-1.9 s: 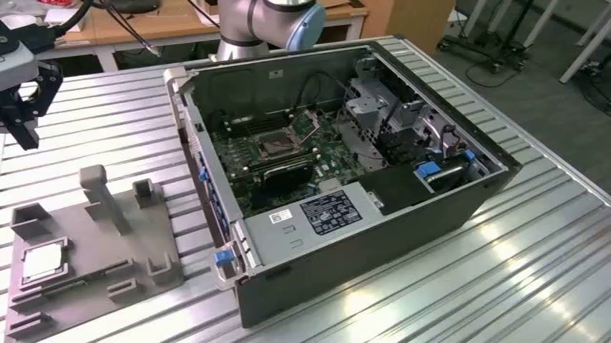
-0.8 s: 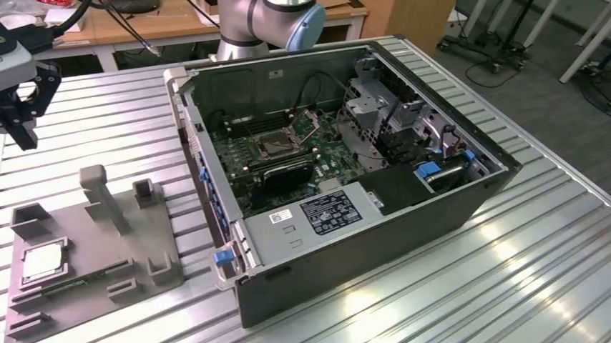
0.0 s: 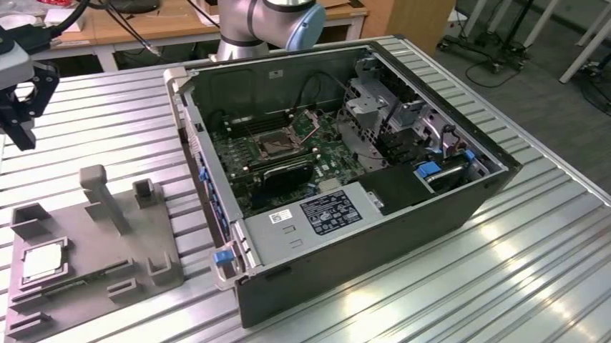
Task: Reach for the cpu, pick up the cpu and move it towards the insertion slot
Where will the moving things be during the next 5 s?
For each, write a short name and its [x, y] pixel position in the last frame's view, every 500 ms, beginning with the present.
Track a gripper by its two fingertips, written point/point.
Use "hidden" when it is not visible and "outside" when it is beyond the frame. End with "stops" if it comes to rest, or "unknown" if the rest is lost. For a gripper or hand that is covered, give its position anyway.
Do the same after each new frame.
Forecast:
gripper: [32, 144]/[31, 144] [31, 145]/[30, 145] [28, 145]/[27, 145] [25, 146]/[25, 146] [23, 146]/[22, 146] [19, 147]/[19, 147] [16, 148]/[15, 148] [12, 148]/[12, 149] [10, 149]/[10, 149] [7, 150]/[7, 150] [2, 152]/[1, 152]

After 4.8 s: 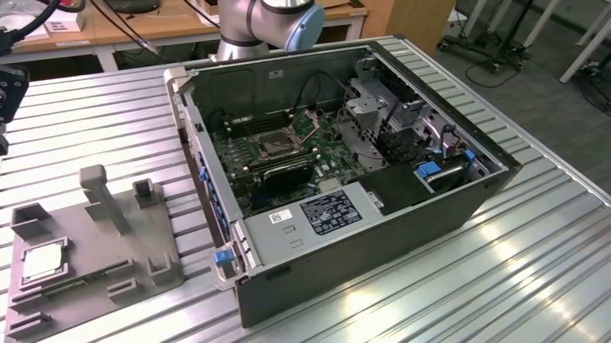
gripper: [4, 151]/[4, 151] outside outside outside outside outside outside outside outside outside outside

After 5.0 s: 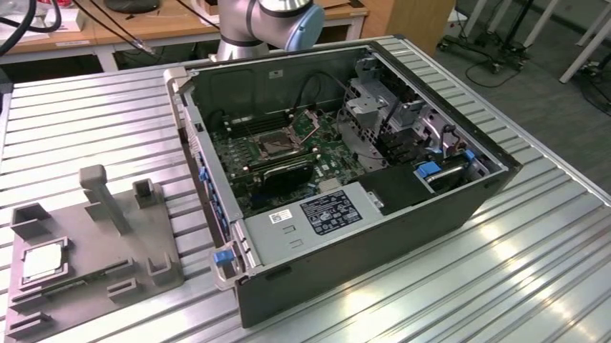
gripper: outside outside outside outside [6, 175]/outside [9, 180]/outside [12, 184]/outside [5, 192]/outside [2, 197]/outside stops

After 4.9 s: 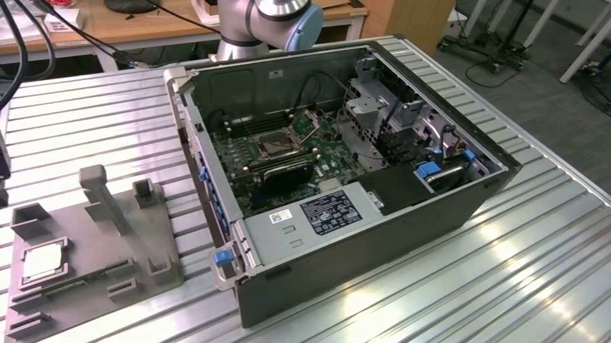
gripper: [5, 201]/outside [10, 199]/outside [10, 199]/outside [12, 201]/outside [14, 205]/outside [16, 209]/outside [16, 209]/outside [16, 209]/outside [16, 209]/outside [18, 210]/outside [22, 214]/outside

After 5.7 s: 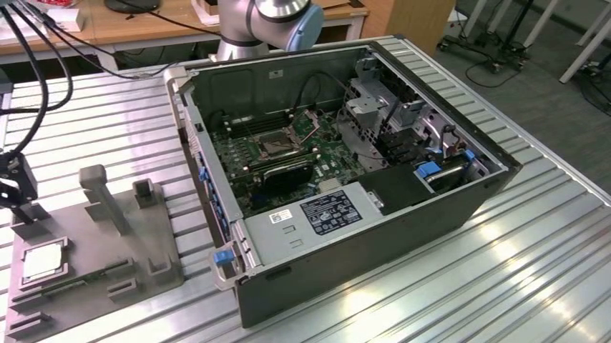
gripper: [32, 219]/outside [37, 223]/outside [39, 227]/outside [45, 229]/outside [50, 231]/outside [52, 234]/[2, 251] [55, 236]/[5, 253] [58, 239]/[9, 255] stops

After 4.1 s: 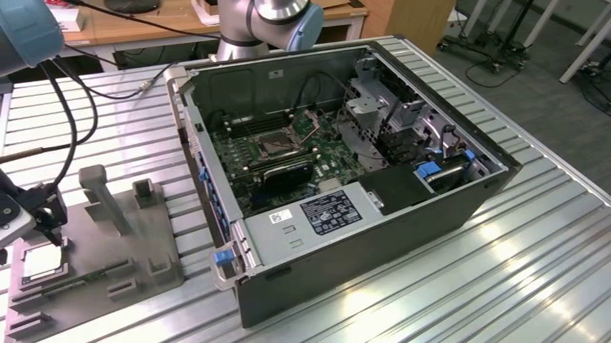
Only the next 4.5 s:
gripper: [59, 240]/[10, 257] [59, 241]/[11, 257] [62, 240]/[7, 258] [63, 242]/[10, 260] [66, 246]/[13, 264] [68, 248]/[15, 266] [69, 249]/[17, 267] stops

